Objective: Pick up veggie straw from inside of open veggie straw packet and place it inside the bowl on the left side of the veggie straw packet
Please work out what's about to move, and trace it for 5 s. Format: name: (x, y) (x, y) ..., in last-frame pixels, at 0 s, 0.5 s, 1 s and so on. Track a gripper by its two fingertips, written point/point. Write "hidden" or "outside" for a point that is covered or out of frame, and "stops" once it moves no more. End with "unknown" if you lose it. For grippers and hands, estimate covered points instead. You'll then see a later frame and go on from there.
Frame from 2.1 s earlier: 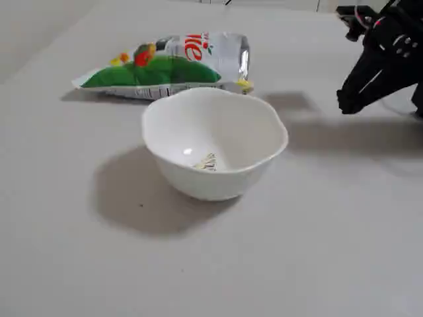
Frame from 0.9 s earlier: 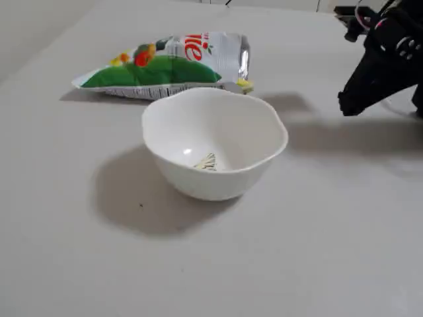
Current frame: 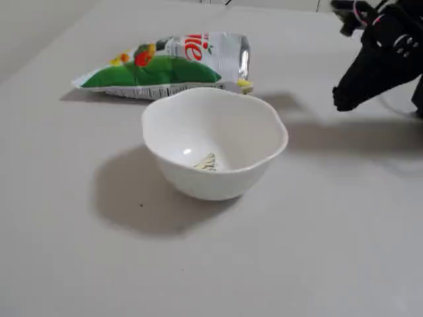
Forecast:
yellow veggie straw: (233, 80) (233, 80) (233, 80) (233, 80) (235, 80) (237, 80) (253, 64) (263, 55) (249, 73) (234, 92) (227, 106)
black robot gripper: (335, 94)/(340, 108) (306, 77)/(306, 87) (256, 51)/(257, 60) (243, 71)/(242, 79) (242, 74)/(241, 80) (240, 77)/(240, 82) (253, 62)/(255, 67) (261, 54)/(265, 60) (248, 72)/(252, 80) (234, 90)/(239, 100) (227, 105)/(232, 115)

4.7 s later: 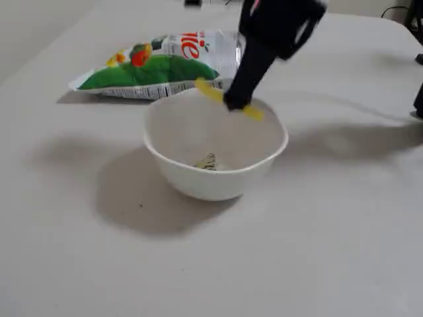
yellow veggie straw: (229, 99) (226, 111) (224, 124) (211, 152) (209, 163) stops
black robot gripper: (229, 98)/(233, 108) (226, 110)/(231, 120) (224, 122)/(229, 132) (220, 138)/(226, 149) (244, 119)/(248, 132) (307, 43)/(310, 51) outside outside (344, 67)/(349, 82) (342, 78)/(347, 93) (339, 89)/(345, 103)

